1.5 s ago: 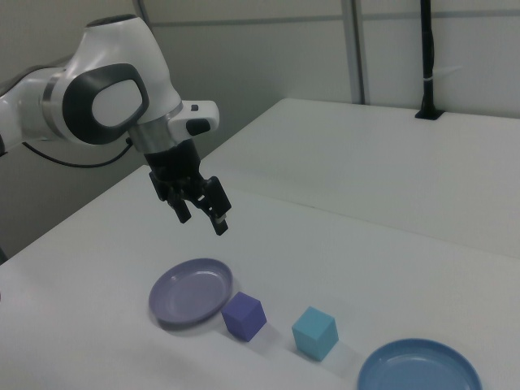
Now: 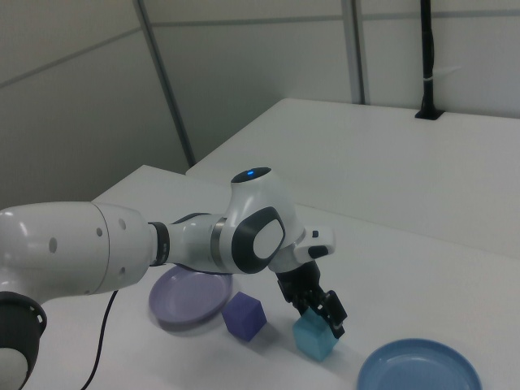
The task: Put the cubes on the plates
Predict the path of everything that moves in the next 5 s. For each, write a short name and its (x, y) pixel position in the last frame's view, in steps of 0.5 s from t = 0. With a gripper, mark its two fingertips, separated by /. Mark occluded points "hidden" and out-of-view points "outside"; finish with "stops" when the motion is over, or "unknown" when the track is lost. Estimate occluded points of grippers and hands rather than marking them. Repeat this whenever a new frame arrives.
light blue cube: (315, 334) (343, 327) (371, 338) (400, 362) (424, 383) stops
purple cube: (244, 317) (244, 317) (244, 317) (244, 317) (244, 317) (244, 317) (244, 317) (245, 310) (247, 301) (225, 291) (200, 283)
gripper: (340, 336)/(311, 321) (337, 333)/(318, 322) outside/(414, 374) outside/(417, 373) (410, 344)/(368, 318) (292, 300)/(256, 287) (248, 312)/(215, 301) (256, 323)/(223, 311) (259, 319)/(238, 312) (199, 273)/(181, 268) (207, 284)/(185, 279)

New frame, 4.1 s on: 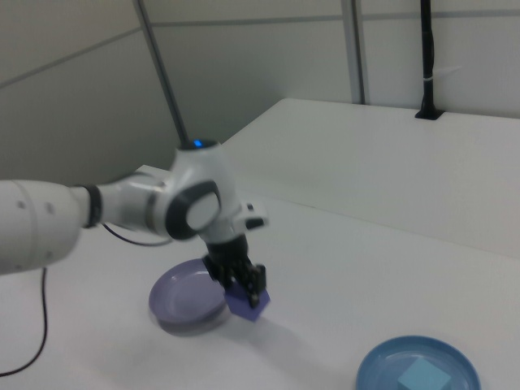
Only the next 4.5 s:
purple cube: (247, 298) (217, 288) (201, 284) (206, 288) stops
gripper: (254, 304)/(233, 297) (196, 278)/(178, 274) (206, 278)/(179, 272) (205, 239)/(179, 232) (224, 235)/(190, 220) (227, 239)/(193, 223) stops

